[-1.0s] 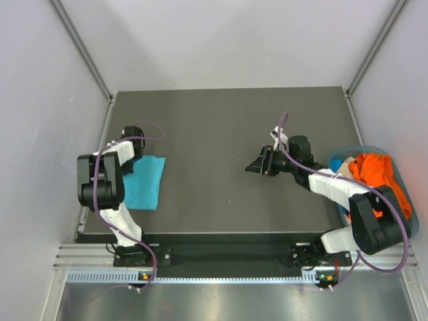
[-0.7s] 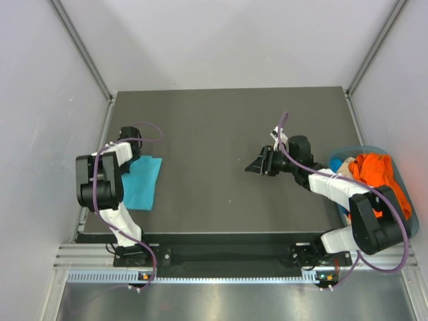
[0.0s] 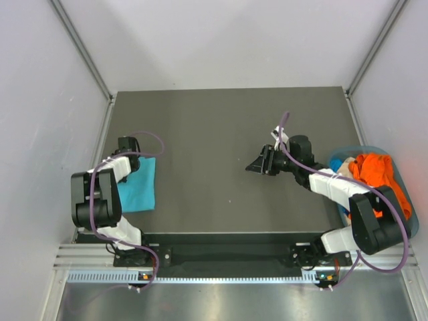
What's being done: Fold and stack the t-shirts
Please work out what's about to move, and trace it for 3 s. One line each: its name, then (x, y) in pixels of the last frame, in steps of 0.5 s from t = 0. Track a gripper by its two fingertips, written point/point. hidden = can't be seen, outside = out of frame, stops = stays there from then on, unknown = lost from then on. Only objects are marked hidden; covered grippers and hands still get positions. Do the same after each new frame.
robot's left gripper: (105, 181)/(105, 181) (93, 165)/(113, 171) (110, 143)/(113, 142) (146, 176)/(146, 176) (147, 165)/(149, 165) (191, 134)/(208, 136) (195, 141)/(211, 146)
robot's right gripper: (246, 168)/(252, 168) (248, 167)/(254, 167) (252, 167)/(259, 168) (257, 166)/(265, 167) (261, 167)/(271, 168) (274, 140)/(294, 140) (284, 141)/(307, 143)

